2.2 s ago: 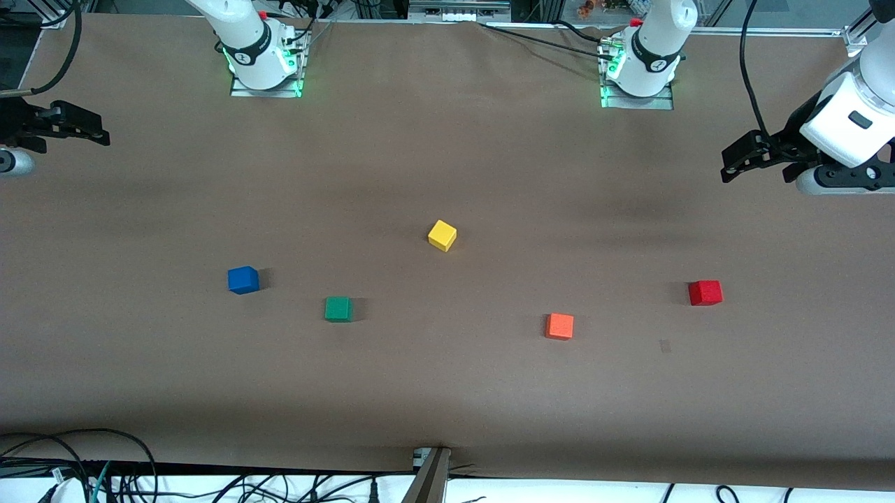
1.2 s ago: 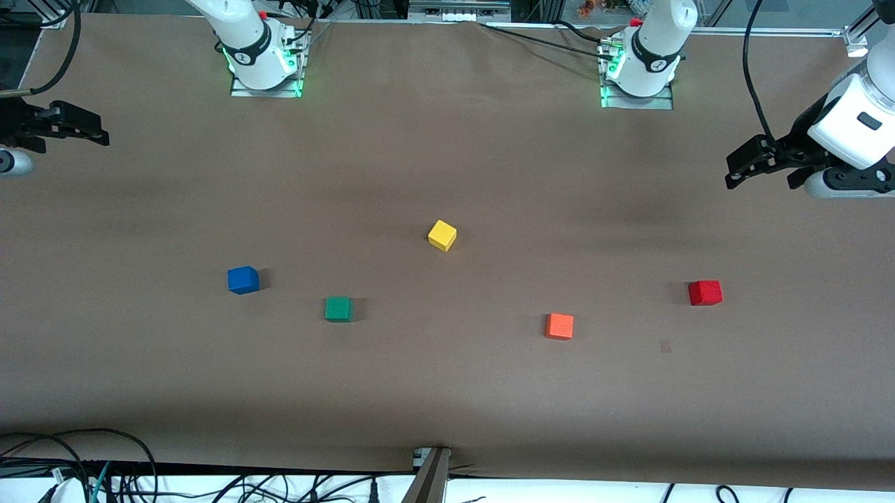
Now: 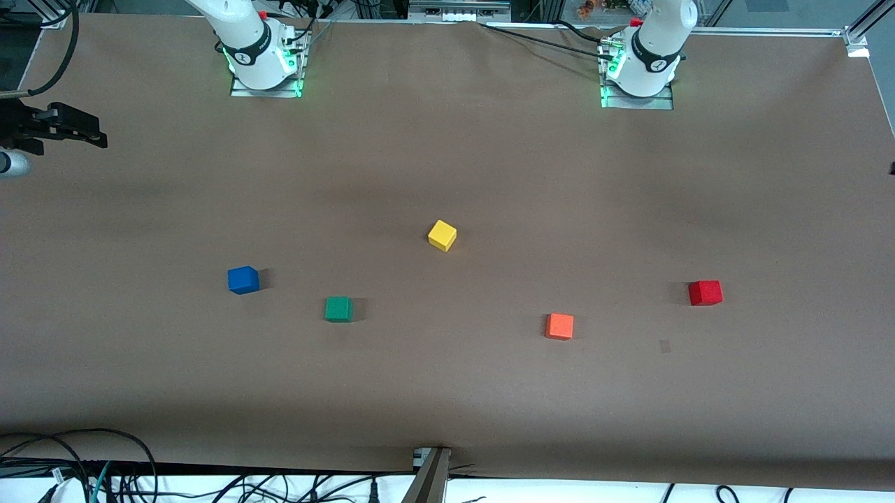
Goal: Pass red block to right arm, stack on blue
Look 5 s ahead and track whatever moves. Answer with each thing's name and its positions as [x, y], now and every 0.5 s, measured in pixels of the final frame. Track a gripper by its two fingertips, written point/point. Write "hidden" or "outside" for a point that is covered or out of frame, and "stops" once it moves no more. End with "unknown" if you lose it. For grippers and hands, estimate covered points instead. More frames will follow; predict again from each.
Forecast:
red block: [705, 292] [705, 292] [705, 292] [705, 292] [705, 292] [704, 292] [677, 295] [614, 299] [551, 293] [498, 286] [435, 281]
robot's left gripper: outside outside [862, 252]/[882, 291] [782, 279]/[793, 316] [728, 281]/[734, 317] [696, 274]/[698, 310] [667, 288]/[668, 309] [604, 290]/[603, 311] [550, 280]/[546, 303] [493, 269]/[489, 294] [429, 269]/[428, 297]
robot's right gripper: [44, 149]/[103, 142] [44, 149]/[102, 142] [45, 149]/[103, 142] [45, 150]/[103, 143] [46, 152]/[104, 145] [41, 165]/[100, 158] [82, 184]/[134, 174] [115, 191]/[161, 179] [185, 205]/[216, 191] [259, 232]/[271, 222] [326, 263]/[338, 256]

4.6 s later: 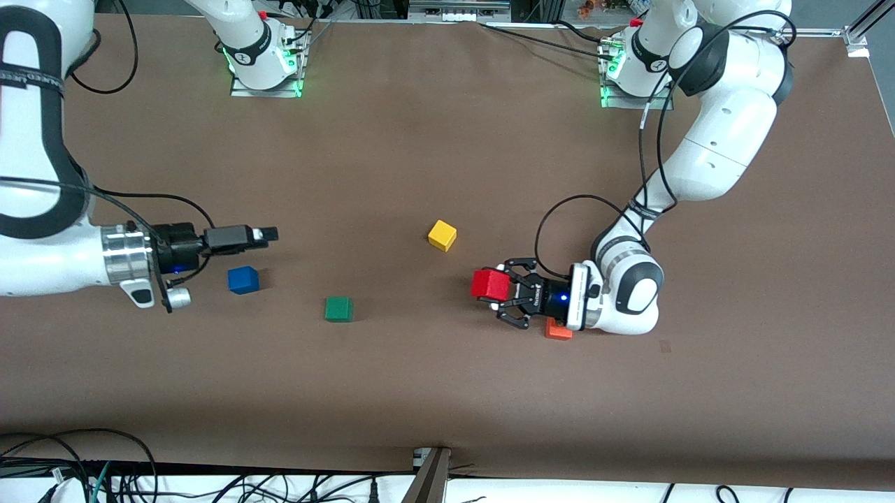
red block: [489, 285] [425, 280] [376, 261] [373, 260] [370, 259] [367, 259] [335, 268] [280, 276] [243, 279] [235, 284] [237, 285]
robot's left gripper: [484, 270]/[480, 296] [416, 265]/[415, 294] [361, 244]/[360, 274] [356, 243]/[356, 273] [356, 243]/[356, 273] [356, 243]/[356, 273] [370, 246]/[372, 296] [478, 272]/[475, 321] [614, 274]/[607, 315] [723, 268]/[716, 307] [848, 265]/[855, 309]
robot's right gripper: [267, 239]/[277, 231] [334, 265]/[348, 259] [367, 265]/[385, 262] [366, 263]/[384, 262] [369, 260]/[384, 258] [372, 260]/[383, 258] [343, 271]/[355, 270] [275, 282]/[294, 277] [233, 277]/[256, 271] [225, 289]/[248, 283] [230, 290]/[252, 283]

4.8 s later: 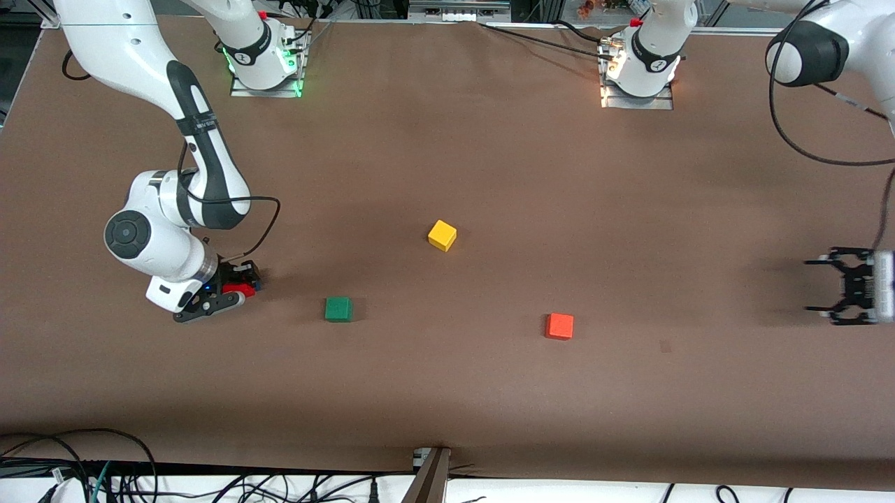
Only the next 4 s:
robot's left gripper: [805, 265]/[806, 307] outside outside [845, 121]/outside [756, 132]/[815, 158] [734, 170]/[788, 185] [728, 201]/[779, 189] [745, 203]/[800, 197] [756, 205]/[812, 199]
robot's right gripper: [229, 292]/[251, 285] [226, 289]/[248, 282] [224, 281]/[246, 274] [225, 279]/[247, 272] [220, 280]/[247, 272] [195, 280]/[235, 266] [173, 249]/[215, 233] [120, 207]/[168, 193] [104, 172]/[157, 160]

